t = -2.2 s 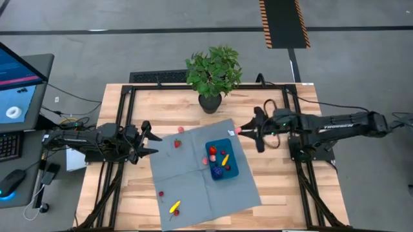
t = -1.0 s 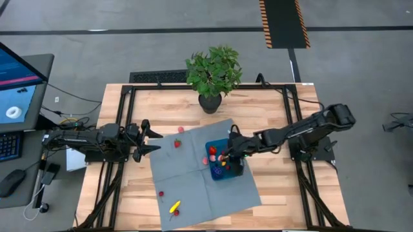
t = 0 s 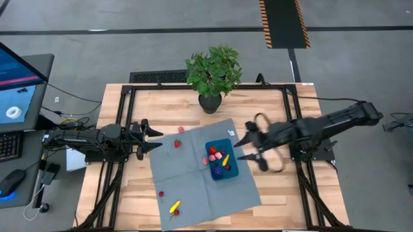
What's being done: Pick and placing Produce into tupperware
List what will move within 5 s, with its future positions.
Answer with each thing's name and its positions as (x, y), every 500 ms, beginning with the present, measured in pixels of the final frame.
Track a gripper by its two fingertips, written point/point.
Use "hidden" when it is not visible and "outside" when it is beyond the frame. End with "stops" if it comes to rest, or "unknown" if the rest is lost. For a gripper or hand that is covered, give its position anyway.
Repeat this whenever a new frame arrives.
robot's left gripper: (163, 135)/(163, 143) (163, 133)/(162, 142) (163, 132)/(162, 140) (164, 129)/(167, 135) (169, 134)/(173, 139) (177, 139)/(183, 144) (174, 137)/(180, 143) (176, 137)/(180, 141) (180, 139)/(180, 139) (188, 140)/(188, 140) (176, 146)/(176, 146)
robot's right gripper: (237, 158)/(234, 146) (263, 158)/(257, 146) (260, 151)/(257, 140) (258, 155)/(254, 144) (258, 154)/(254, 144) (258, 157)/(254, 147) (260, 161)/(255, 150) stops

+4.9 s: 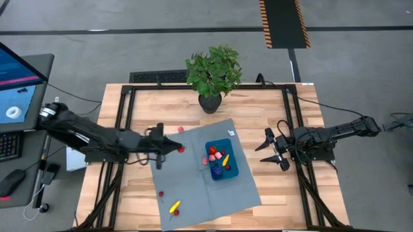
red toy strawberry: (181, 148) (152, 157) (153, 144) (154, 130) (154, 121) (164, 134) (181, 141) (197, 150) (212, 159) (218, 160) (221, 163)
robot's left gripper: (182, 145)/(182, 145) (150, 155)/(150, 155) (129, 175)/(129, 175) (156, 133)/(156, 133) (148, 112)/(148, 112) (164, 130)/(164, 130) (183, 137)/(183, 137) (202, 144)/(202, 144) (215, 157)/(215, 157) (220, 154)/(220, 155) (226, 152)/(225, 161)

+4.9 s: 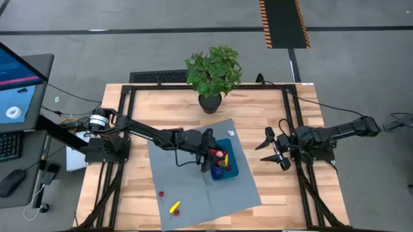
robot's left gripper: (225, 151)/(225, 160) (205, 157)/(201, 167) (170, 155)/(166, 165) (167, 145)/(164, 155) (169, 133)/(168, 142) (169, 133)/(168, 142) (163, 140)/(160, 149) stops
robot's right gripper: (260, 160)/(255, 150) (262, 158)/(256, 148) (259, 146)/(256, 135) (256, 148)/(253, 136) (243, 154)/(240, 142) (218, 165)/(215, 153) (208, 161)/(206, 150) (205, 161)/(202, 151) (201, 171)/(198, 160) stops

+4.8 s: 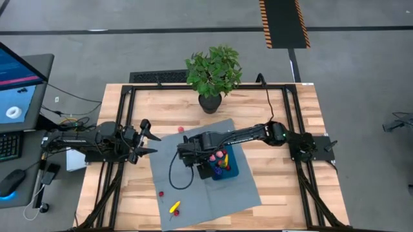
red toy strawberry: (220, 162) (220, 162) (222, 162) (224, 162) (227, 162) stops
blue tupperware container: (222, 159) (222, 159) (223, 159) (226, 159) (228, 159) (230, 159) stops
robot's left gripper: (161, 141)/(158, 150) (161, 141)/(157, 151) (161, 141)/(157, 151) (161, 141)/(157, 151) (161, 141)/(157, 151) (161, 141)/(157, 151) (161, 141)/(157, 151) (160, 143)/(157, 153) (160, 146)/(155, 156) stops
robot's right gripper: (201, 167)/(198, 157) (202, 168)/(198, 158) (205, 165)/(203, 155) (207, 166)/(205, 156) (210, 166)/(208, 157) (213, 162)/(213, 159) (206, 161)/(206, 159) (189, 162)/(188, 159) (184, 149)/(183, 146) (200, 130)/(198, 128) (229, 113)/(228, 110)

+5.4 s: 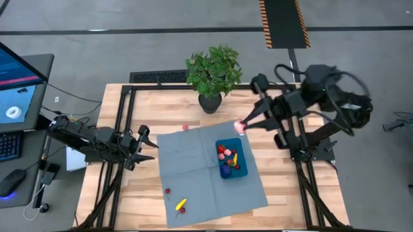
pink toy peach: (240, 126) (227, 132) (228, 141) (233, 150) hidden (239, 162) stops
robot's left gripper: (158, 148)/(155, 158) (159, 149)/(155, 159) (159, 144)/(156, 154) (161, 134)/(161, 143) (161, 135)/(161, 144) (161, 133)/(162, 141) (159, 127)/(161, 135) (158, 125)/(159, 133) (163, 125)/(165, 133) (168, 120)/(171, 126) (181, 118)/(185, 125)
robot's right gripper: (246, 126)/(244, 122) (221, 133)/(219, 130) (229, 139)/(228, 137) (234, 149)/(234, 147) (231, 152)/(231, 149) (223, 153)/(222, 143) (237, 150)/(234, 139) (265, 146)/(261, 134) (276, 146)/(271, 135) (266, 147)/(262, 137) (267, 151)/(262, 140)

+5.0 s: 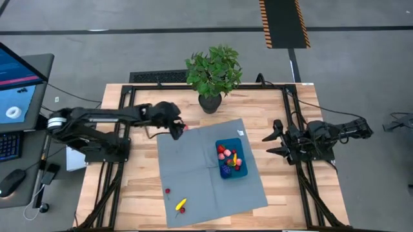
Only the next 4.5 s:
pink toy peach: (185, 128) hidden hidden hidden hidden hidden (182, 125) (166, 134) (160, 146) (159, 150)
robot's left gripper: (181, 118)/(185, 125) (182, 120)/(186, 126) (184, 122)/(188, 128) (184, 124)/(188, 129) (186, 126)/(187, 129) (193, 121)/(194, 124) (183, 122)/(184, 126) (169, 134)/(168, 139) (162, 148)/(160, 152) (166, 141)/(165, 145)
robot's right gripper: (267, 151)/(262, 140) (271, 160)/(265, 150) stops

